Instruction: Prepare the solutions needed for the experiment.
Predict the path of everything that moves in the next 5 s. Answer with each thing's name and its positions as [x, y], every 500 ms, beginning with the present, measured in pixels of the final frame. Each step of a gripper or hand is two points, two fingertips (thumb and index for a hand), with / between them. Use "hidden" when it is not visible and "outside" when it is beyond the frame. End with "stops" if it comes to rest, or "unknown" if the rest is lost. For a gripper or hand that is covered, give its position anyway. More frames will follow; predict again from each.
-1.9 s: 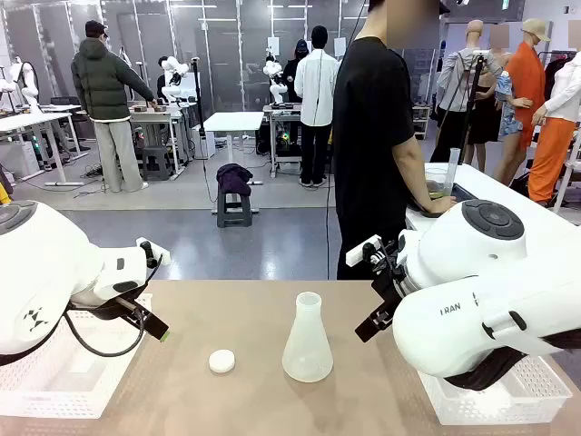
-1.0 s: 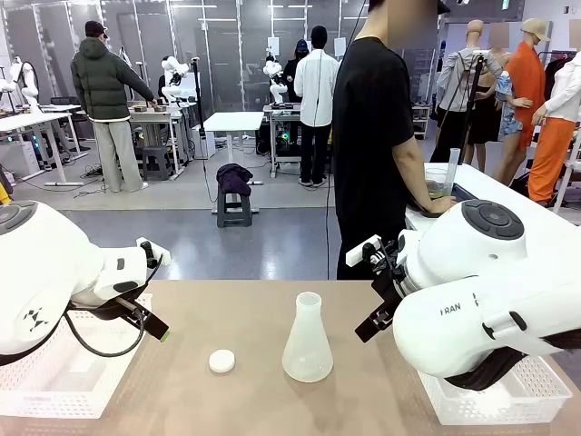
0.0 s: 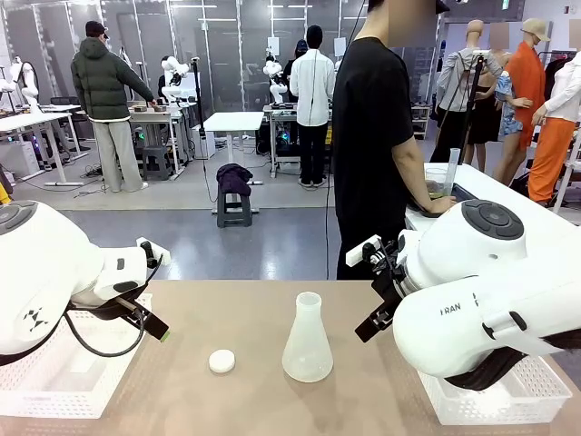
plastic graduated cylinder: [450, 177] [450, 177] [450, 177] [450, 177] [450, 177] [450, 177] [446, 173] [432, 171] [391, 174] [313, 175] [270, 176]
clear measuring cup with handle: [437, 184] [437, 184] [437, 184] [437, 184] hidden [437, 184] [437, 183] [436, 177] [410, 179] [356, 178] [319, 182]
hand on the left: [450, 199]/[458, 203] [450, 199]/[458, 203] [450, 199]/[458, 203] [450, 199]/[458, 203] outside [442, 189]/[451, 193] [441, 184]/[450, 189] [430, 181]/[438, 187] [392, 185]/[397, 191] [318, 186]/[319, 197] [277, 186]/[275, 198]
hand on the right: outside outside outside outside outside outside [422, 177]/[431, 179] [420, 174]/[432, 176] [400, 172]/[420, 176] [351, 169]/[369, 174] [323, 175]/[332, 183]
robot's left gripper: [164, 337]/[135, 317] [164, 337]/[135, 317] [164, 337]/[135, 317] [171, 325]/[143, 307] [147, 287]/[119, 290] [139, 223]/[135, 259] [144, 223]/[150, 263] stops
robot's right gripper: [392, 313]/[361, 336] [392, 313]/[361, 336] [392, 313]/[361, 336] [392, 291]/[359, 312] [390, 267]/[354, 265] [383, 255]/[369, 214] [372, 265]/[364, 220] [375, 266]/[367, 222] [397, 278]/[378, 245] [461, 264]/[436, 270] [471, 257]/[467, 282]

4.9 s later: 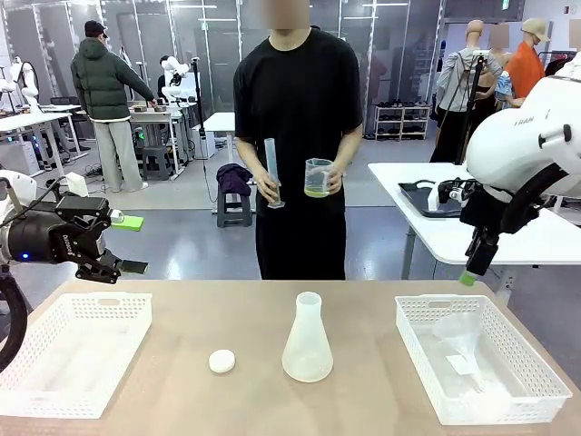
translucent plastic funnel: [463, 343] [463, 343] [463, 343] [463, 343] [463, 343] [463, 343] [461, 339] [459, 336] [457, 327] [468, 283] [479, 233]
plastic graduated cylinder: [272, 173] [262, 186] [252, 199] [244, 209] [235, 218] [228, 226] [231, 228] [235, 229] [240, 230] [252, 230] [249, 232]
clear measuring cup with handle: [319, 178] [319, 197] [320, 216] [316, 219] [312, 223] [309, 225] [312, 226] [314, 227] [319, 228] [329, 232] [326, 231]
hand on the left: [279, 183]/[277, 195] [270, 196]/[266, 211] [261, 209]/[254, 227] [253, 219]/[247, 237] [245, 230]/[239, 248] [239, 238]/[234, 256] [242, 239]/[237, 258] [245, 240]/[241, 259] [251, 241]/[247, 260] [262, 241]/[258, 263] [259, 242]/[253, 264]
hand on the right: [323, 172]/[332, 179] [324, 189]/[333, 198] [325, 207]/[333, 217] [322, 210]/[331, 220] [318, 212]/[328, 222] [316, 215]/[326, 225] [318, 215]/[329, 225] [321, 216]/[332, 226] [325, 218]/[337, 229] [336, 222]/[348, 232] [332, 222]/[345, 232]
robot's right gripper: [470, 259]/[464, 283] [471, 257]/[468, 283] [461, 263]/[472, 291] [464, 285]/[480, 310] [457, 306]/[473, 328] [455, 323]/[468, 339] [460, 333]/[465, 338] [461, 333]/[463, 334] [459, 322]/[460, 324] [468, 278]/[469, 280] [488, 223]/[488, 226]

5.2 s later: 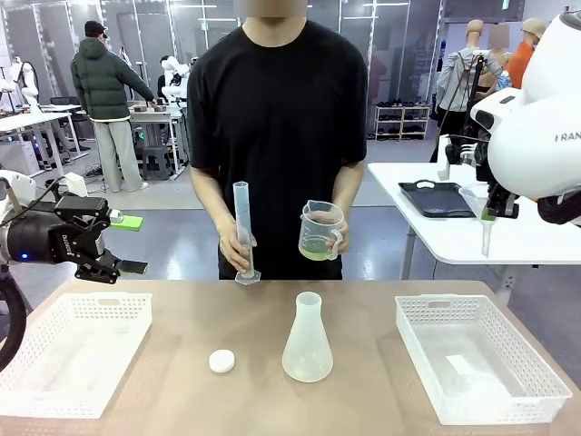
translucent plastic funnel: [482, 213] [479, 214] [443, 214] [375, 215] [311, 219] [297, 225] [303, 234] [301, 236] [301, 242] [301, 256] [301, 266]
robot's right gripper: [486, 215]/[486, 218] [482, 219]/[482, 221] [459, 219]/[459, 221] [373, 213]/[374, 216] [317, 222]/[318, 225] [305, 233]/[306, 236] [313, 240]/[314, 243] [311, 240]/[312, 243] [310, 248]/[311, 251] [309, 262]/[310, 265] [308, 273]/[309, 276]

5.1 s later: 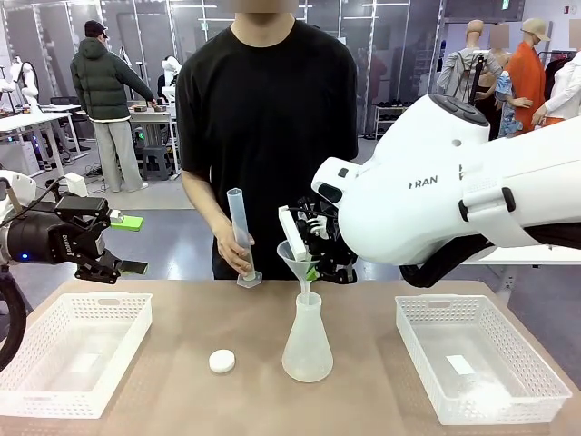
translucent plastic funnel: [301, 268] [303, 280] [305, 294] stops
plastic graduated cylinder: [242, 238] [242, 238] [242, 238] [242, 238] [242, 239] [240, 239] [233, 238] [237, 245] [240, 251] stops
clear measuring cup with handle: [318, 233] [318, 233] [318, 233] [318, 233] [318, 233] [323, 232] [346, 229] [366, 237] [363, 245] stops
hand on the left: [253, 242]/[251, 268] [253, 242]/[251, 268] [253, 242]/[251, 267] [253, 242]/[251, 267] [253, 242]/[251, 268] [249, 242]/[247, 267] [237, 239]/[233, 262] [235, 238]/[230, 261] [242, 243]/[231, 263] stops
hand on the right: outside outside outside outside outside outside [342, 214]/[367, 225] [353, 216]/[388, 228] [351, 221]/[374, 234] [350, 220]/[368, 234] [349, 219]/[366, 233]
robot's right gripper: [308, 274]/[309, 277] [306, 269]/[313, 286] [307, 270]/[315, 292] [307, 270]/[315, 292] [307, 270]/[315, 292] [311, 240]/[321, 272] [358, 219]/[353, 253] [405, 197]/[386, 202] [403, 218]/[385, 202] [406, 215]/[387, 199] [412, 208]/[401, 184]

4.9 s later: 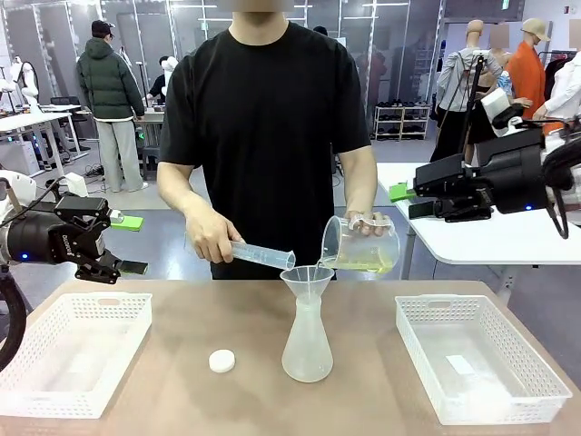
plastic graduated cylinder: [241, 251] [241, 250] [241, 250] [241, 249] [242, 248] [242, 246] [243, 243] [244, 238] [250, 238] [240, 232] [233, 236]
clear measuring cup with handle: [360, 244] [360, 246] [360, 247] [359, 247] [358, 246] [354, 245] [350, 245] [346, 245] [356, 239] [356, 226] [341, 227]
hand on the left: [244, 243]/[230, 261] [244, 242]/[230, 260] [244, 241]/[229, 259] [245, 240]/[230, 258] [246, 239]/[231, 257] [247, 238]/[231, 254] [249, 235]/[231, 250] [251, 230]/[231, 245] [253, 229]/[239, 249] [247, 237]/[245, 259] [242, 242]/[239, 263]
hand on the right: [350, 219]/[366, 233] [349, 221]/[365, 235] [348, 221]/[364, 236] [346, 220]/[362, 235] [344, 220]/[358, 233] [338, 219]/[351, 231] [331, 221]/[343, 230] [324, 223]/[336, 231] [342, 213]/[366, 224] [330, 216]/[378, 224] [318, 217]/[361, 227]
robot's right gripper: [408, 212]/[393, 192] [435, 213]/[439, 178] [418, 237]/[422, 200] [420, 238]/[423, 202] [418, 239]/[422, 203] [419, 239]/[422, 203] [419, 239]/[422, 202] [419, 239]/[422, 202] [419, 239]/[422, 202] [419, 239]/[422, 202] [418, 242]/[419, 207]

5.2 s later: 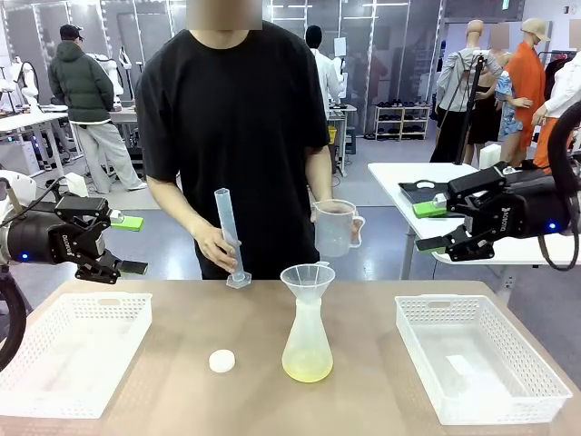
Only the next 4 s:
plastic graduated cylinder: [231, 238] [259, 231] [295, 224] [340, 247] [385, 269] [430, 292] stops
clear measuring cup with handle: [335, 228] [360, 225] [390, 224] [417, 255] [444, 286] [470, 317] stops
hand on the left: [240, 243]/[236, 264] [266, 234]/[265, 253] [298, 224]/[300, 239] [343, 248]/[343, 265] [388, 272]/[386, 291] [433, 295]/[428, 317] [317, 269]/[310, 280] [277, 269]/[270, 276] [257, 275]/[249, 281]
hand on the right: [313, 217]/[355, 228] [338, 217]/[376, 223] [370, 218]/[403, 220] [395, 245]/[435, 247] [419, 271]/[468, 274] [444, 298]/[500, 301] [392, 265]/[412, 279] [367, 261]/[376, 276] [347, 264]/[355, 276]
robot's right gripper: [416, 246]/[413, 213] [413, 237]/[391, 215] [403, 232]/[373, 222] [404, 227]/[372, 219] [395, 237]/[363, 230] [373, 261]/[341, 255] [354, 266]/[324, 260] [342, 275]/[311, 268] [342, 288]/[311, 279]

